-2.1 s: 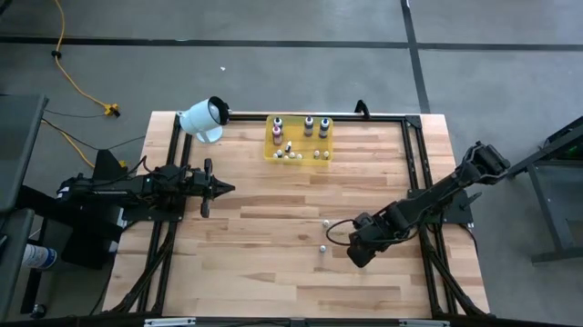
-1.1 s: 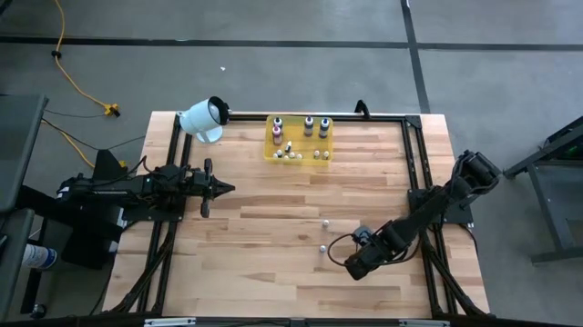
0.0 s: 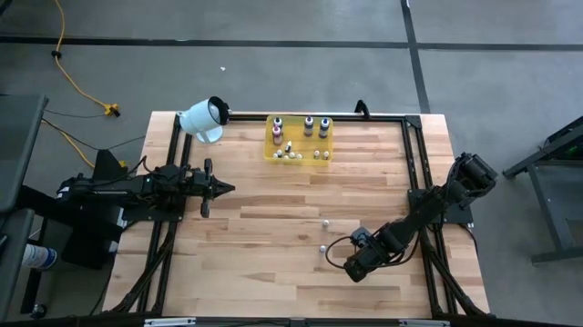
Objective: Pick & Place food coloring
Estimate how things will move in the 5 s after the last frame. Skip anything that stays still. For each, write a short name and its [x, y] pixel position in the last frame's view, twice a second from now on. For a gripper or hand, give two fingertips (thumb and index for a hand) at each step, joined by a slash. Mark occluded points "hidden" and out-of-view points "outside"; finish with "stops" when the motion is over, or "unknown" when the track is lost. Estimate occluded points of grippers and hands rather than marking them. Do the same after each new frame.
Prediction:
human hand: outside outside outside outside outside [313, 325]/[327, 323] [306, 325]/[323, 320] [300, 323]/[320, 316] [308, 324]/[328, 320] [315, 325]/[335, 322] outside
robot's right gripper: [363, 266]/[369, 262] [363, 266]/[365, 264] [352, 239]/[354, 237] [340, 164]/[342, 162] [326, 133]/[327, 130] [322, 140]/[324, 137] [322, 147]/[324, 145] [322, 151]/[323, 148] [322, 152]/[326, 147] [321, 143]/[325, 137] [329, 162]/[328, 153]

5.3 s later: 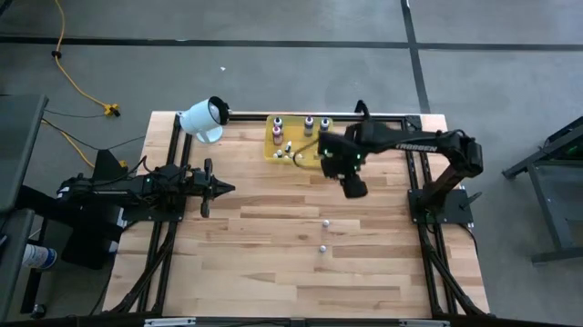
robot's right gripper: [341, 184]/[339, 175] [347, 213]/[342, 205] [338, 224]/[333, 216] [328, 226]/[324, 217] [327, 227]/[324, 220] [327, 225]/[325, 222] [322, 213]/[321, 210] [310, 189]/[310, 186] [305, 152]/[305, 149] [310, 141]/[312, 139] [309, 142]/[311, 140]

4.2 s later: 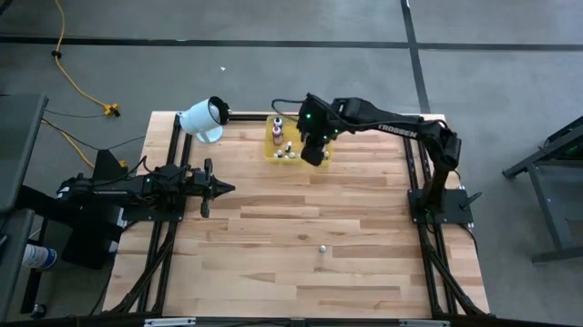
robot's right gripper: [307, 144]/[308, 141] [310, 142]/[312, 140] [311, 143]/[313, 142] [318, 146]/[320, 144] [316, 148]/[319, 146] [311, 145]/[317, 141] [306, 141]/[311, 134] [324, 155]/[325, 146] [353, 186]/[352, 175] [379, 218]/[375, 209] [371, 240]/[367, 230]

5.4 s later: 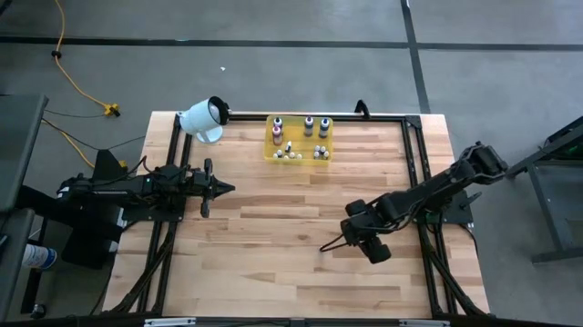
robot's right gripper: [361, 245]/[356, 236] [346, 248]/[340, 239] [329, 253]/[322, 244] [327, 253]/[321, 244] [325, 252]/[321, 243] [326, 253]/[321, 244] [324, 253]/[319, 244] [324, 253]/[321, 246] [323, 251]/[322, 248] [321, 249]/[319, 245] [304, 221]/[303, 216]

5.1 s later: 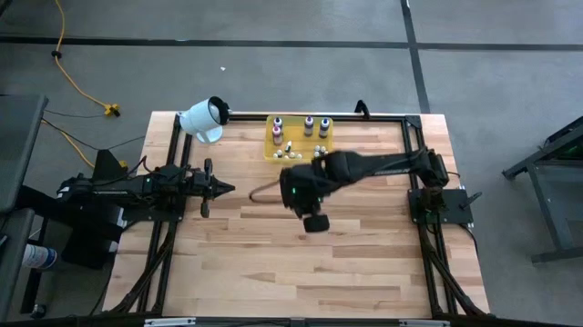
human hand: outside outside outside [297, 324]/[306, 316] [291, 311]/[302, 305] [290, 312]/[299, 307] [289, 314]/[298, 309] [287, 317]/[297, 313] stops
robot's right gripper: [300, 212]/[299, 208] [294, 171]/[293, 167] [298, 137]/[299, 134] [302, 137]/[304, 134] [307, 146]/[310, 144] [307, 148]/[310, 146] [305, 145]/[307, 143] [306, 140]/[309, 138] [304, 146]/[307, 144] stops

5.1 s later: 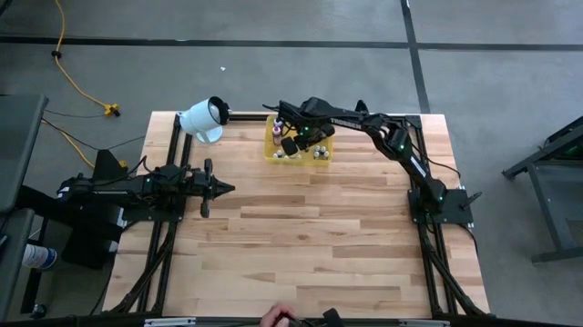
robot's right gripper: [306, 148]/[309, 146] [306, 150]/[310, 148] [304, 151]/[311, 147] [305, 145]/[313, 140] [304, 146]/[312, 141] [298, 146]/[304, 139] [296, 147]/[296, 145] [319, 171]/[319, 171] [350, 186]/[350, 186] [361, 180]/[361, 180] [365, 180]/[365, 180]

